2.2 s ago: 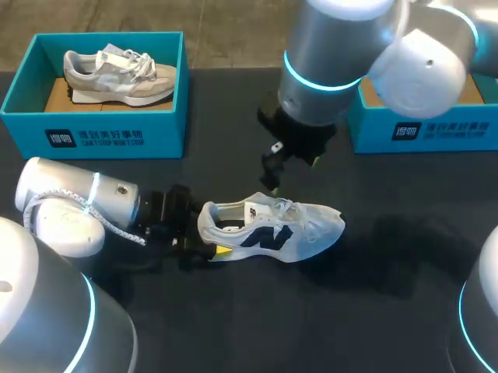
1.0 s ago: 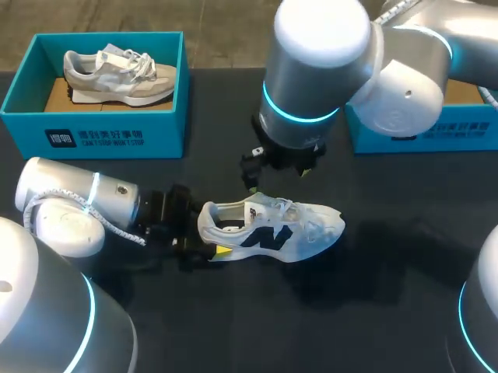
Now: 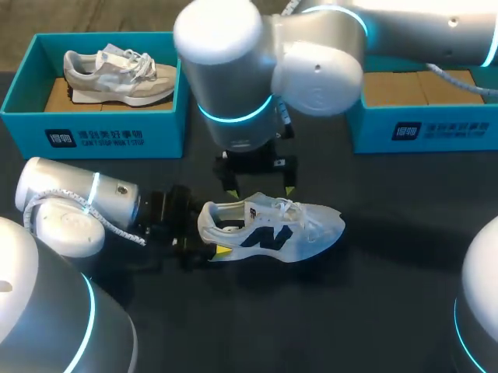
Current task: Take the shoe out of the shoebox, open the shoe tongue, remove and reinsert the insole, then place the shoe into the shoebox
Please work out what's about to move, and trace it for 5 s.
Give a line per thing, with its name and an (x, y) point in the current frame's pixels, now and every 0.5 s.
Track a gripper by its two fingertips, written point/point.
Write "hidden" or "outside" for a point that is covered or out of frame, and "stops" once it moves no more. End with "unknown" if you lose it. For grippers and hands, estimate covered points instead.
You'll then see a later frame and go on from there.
robot's right gripper: (240, 194)/(285, 191) (237, 207)/(279, 202) (239, 222)/(278, 215) (252, 229)/(289, 218) (264, 219)/(302, 206) (287, 206)/(299, 202) (312, 199)/(313, 199) (331, 205)/(334, 205) (329, 214)/(348, 213) (301, 199)/(342, 192) (285, 176)/(322, 155)

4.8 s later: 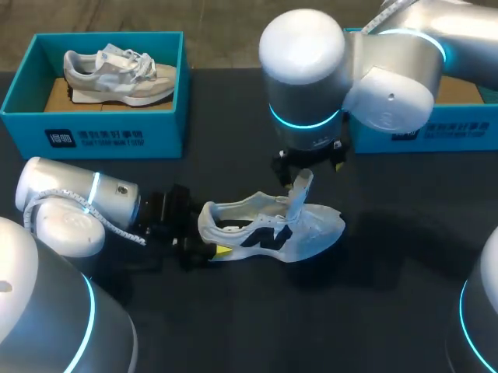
robot's right gripper: (293, 185)/(333, 170) (273, 172)/(300, 147) (273, 176)/(275, 171) (261, 195)/(261, 195) (261, 195)/(261, 195) (253, 204)/(253, 204) (251, 215)/(251, 215) (257, 225)/(257, 225) (257, 229)/(258, 220) (255, 234)/(258, 218) (254, 238)/(255, 221)

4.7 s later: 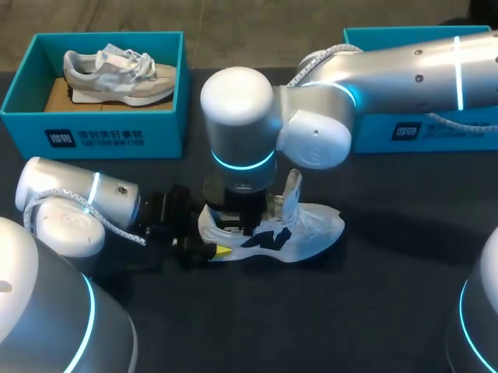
black insole: (270, 232) (270, 232) (270, 232) (270, 232) (270, 229) (271, 222) (271, 216) (265, 211) (252, 209) (244, 208) (244, 208)
robot's right gripper: (255, 236)/(257, 219) (255, 239)/(255, 223) (258, 240)/(259, 226) (258, 237)/(259, 234) (258, 237)/(258, 236) (259, 225)/(259, 224) (268, 204)/(268, 204) (265, 196)/(265, 196) (247, 196)/(247, 196) (237, 202)/(236, 190) (240, 196)/(240, 185)

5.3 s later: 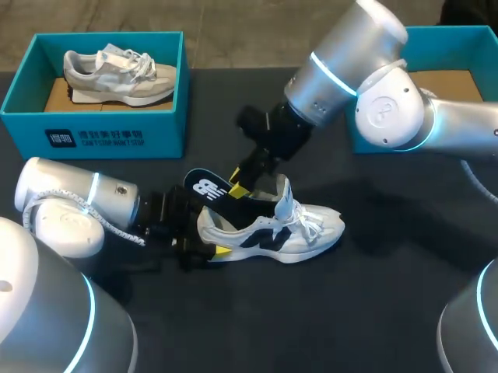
black insole: (244, 208) (244, 208) (244, 207) (233, 182) (229, 155) (229, 155) (227, 130) (234, 91) (236, 70) (246, 72) (257, 74)
robot's right gripper: (233, 196)/(234, 186) (227, 202)/(227, 193) (222, 201)/(222, 200) (213, 169)/(213, 168) (209, 140)/(209, 139) (208, 140)/(208, 139) (210, 114)/(210, 114) (220, 58)/(220, 58) (218, 30)/(218, 30) (222, 28)/(222, 28) (225, 36)/(225, 36)

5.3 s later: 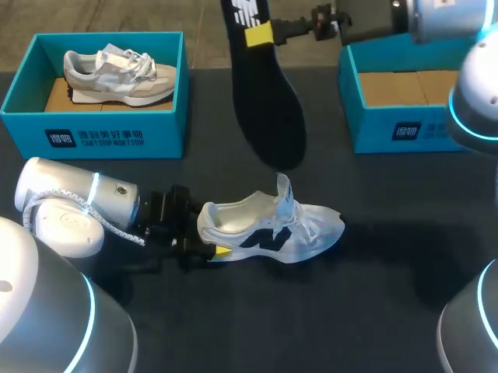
black insole: (263, 75) (283, 96) (283, 130) (289, 148) (294, 149) (298, 150) stops
robot's left gripper: (229, 222)/(229, 250) (229, 222)/(229, 250) (229, 222)/(229, 250) (229, 222)/(229, 250) (229, 222)/(229, 250) (229, 222)/(229, 250) (228, 222)/(229, 253) (223, 220)/(224, 252) (208, 211)/(209, 243) (201, 198)/(198, 229) (207, 194)/(206, 227)
robot's right gripper: (247, 39)/(247, 40) (267, 58)/(267, 58) (269, 90)/(270, 90) (277, 108)/(277, 108) (286, 111)/(286, 111) stops

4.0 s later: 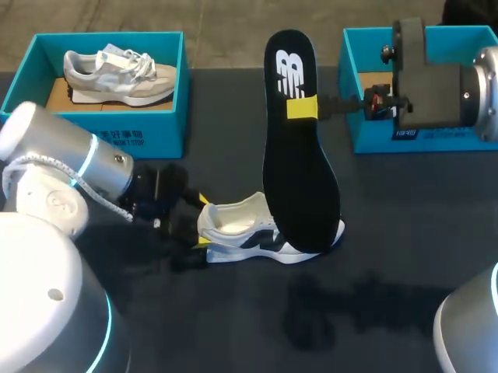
robot's left gripper: (208, 211)/(209, 243) (201, 198)/(198, 229) (207, 194)/(206, 227) (205, 195)/(205, 228) (206, 196)/(203, 232) (213, 192)/(212, 230) (226, 192)/(226, 228) (227, 192)/(228, 227) (227, 192)/(228, 227) (233, 188)/(233, 223) (244, 181)/(242, 216)

